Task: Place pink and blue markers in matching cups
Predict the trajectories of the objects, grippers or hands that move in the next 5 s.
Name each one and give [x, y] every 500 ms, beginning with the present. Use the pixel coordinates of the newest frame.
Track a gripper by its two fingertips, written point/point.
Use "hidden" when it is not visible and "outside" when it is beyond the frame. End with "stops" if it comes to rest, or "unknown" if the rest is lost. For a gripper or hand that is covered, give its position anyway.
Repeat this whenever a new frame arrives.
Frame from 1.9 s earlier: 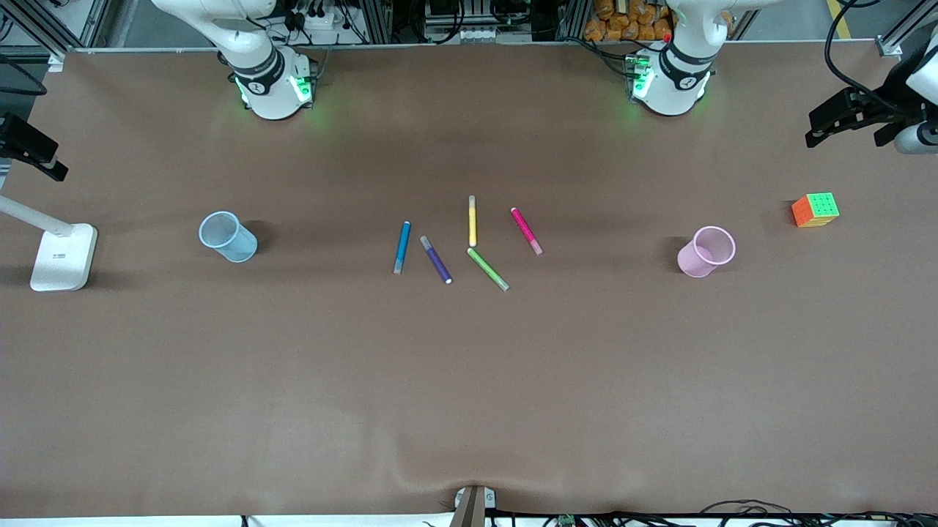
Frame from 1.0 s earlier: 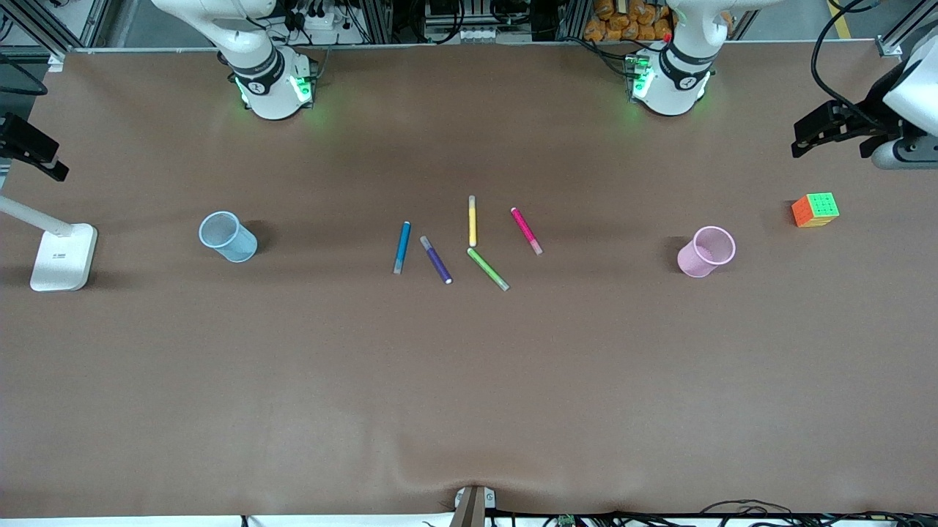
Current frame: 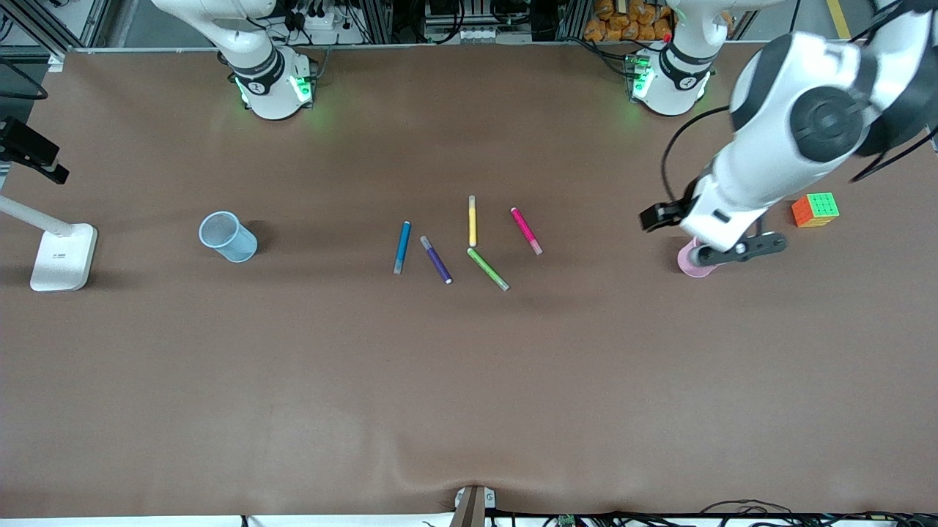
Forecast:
pink marker: [526, 231] [526, 231] [526, 231] [526, 231] [526, 231] [526, 231] [525, 232] [538, 232] [588, 232] [637, 231] [686, 231]
robot's left gripper: [650, 230]/[699, 219] [569, 251]/[607, 231] [533, 244]/[563, 218] [523, 235]/[550, 213] [520, 239]/[542, 221] [520, 239]/[537, 225] [523, 239]/[532, 231] [530, 243]/[535, 239] [580, 251]/[586, 247] [642, 244]/[650, 240] [693, 240]/[700, 236]
robot's right gripper: outside/[63, 179] [36, 210]/[95, 212] [84, 234]/[137, 235] [218, 258]/[268, 256] [334, 289]/[377, 291] [357, 286]/[392, 287] [373, 268]/[399, 269] [379, 268]/[402, 269] [383, 267]/[405, 268] [387, 267]/[403, 268] [393, 268]/[400, 269]

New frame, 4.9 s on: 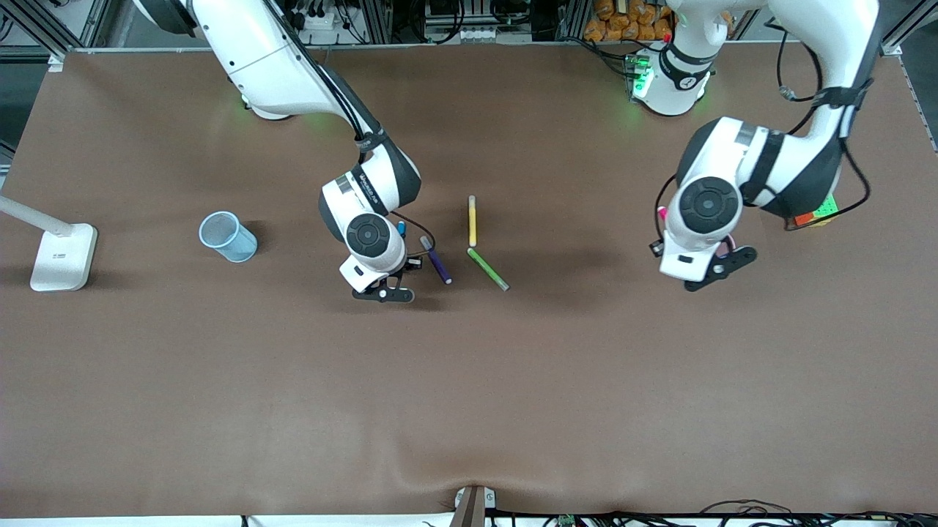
pink marker: [676, 230] [720, 237] hidden [742, 246] [740, 246] [736, 247] [724, 252] hidden [709, 255] stops
blue marker: [402, 247] [380, 255] [291, 258] [208, 258] [200, 251] [217, 242] stops
robot's left gripper: [678, 241]/[686, 237] [736, 243]/[743, 238] [750, 249]/[755, 241] [735, 242]/[738, 234] [747, 243]/[749, 235] [744, 246]/[745, 238] [739, 254]/[742, 237] [711, 266]/[724, 226] [707, 258]/[741, 222] [720, 237]/[768, 207] [757, 213]/[812, 192]
robot's right gripper: [394, 267]/[401, 267] [387, 277]/[394, 277] [298, 288]/[307, 285] [198, 285]/[206, 282] [189, 272]/[197, 267] [221, 261]/[226, 256] [221, 260]/[226, 255] [220, 263]/[224, 258] [221, 257]/[230, 244] [188, 263]/[210, 235] [142, 279]/[181, 256]

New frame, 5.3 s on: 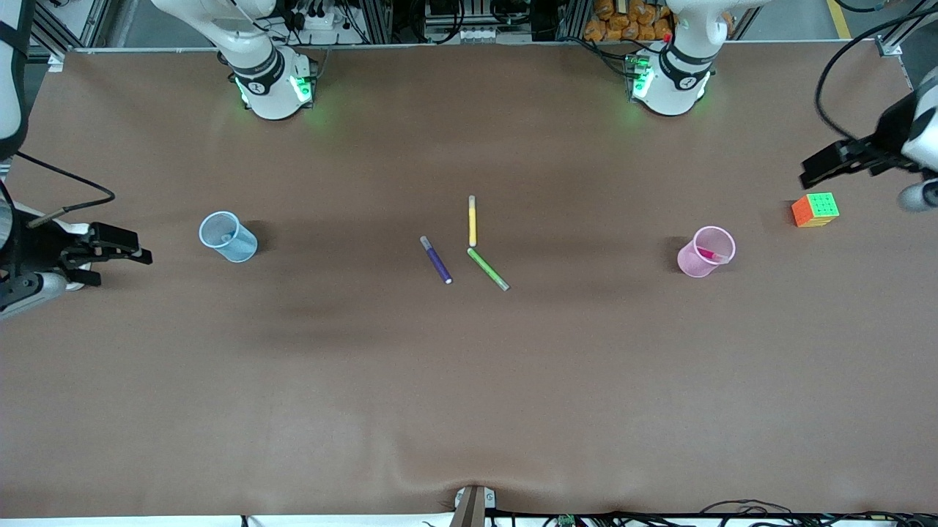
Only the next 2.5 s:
robot's left gripper: [807, 186]/[869, 171] [854, 166]/[918, 158] [846, 156]/[909, 148] [838, 160]/[899, 153] [833, 156]/[898, 148] [822, 158]/[886, 150]
robot's right gripper: [102, 280]/[149, 259] [68, 226]/[127, 220] [54, 181]/[116, 176] [41, 192]/[106, 186] [12, 166]/[74, 162] [24, 174]/[84, 171]

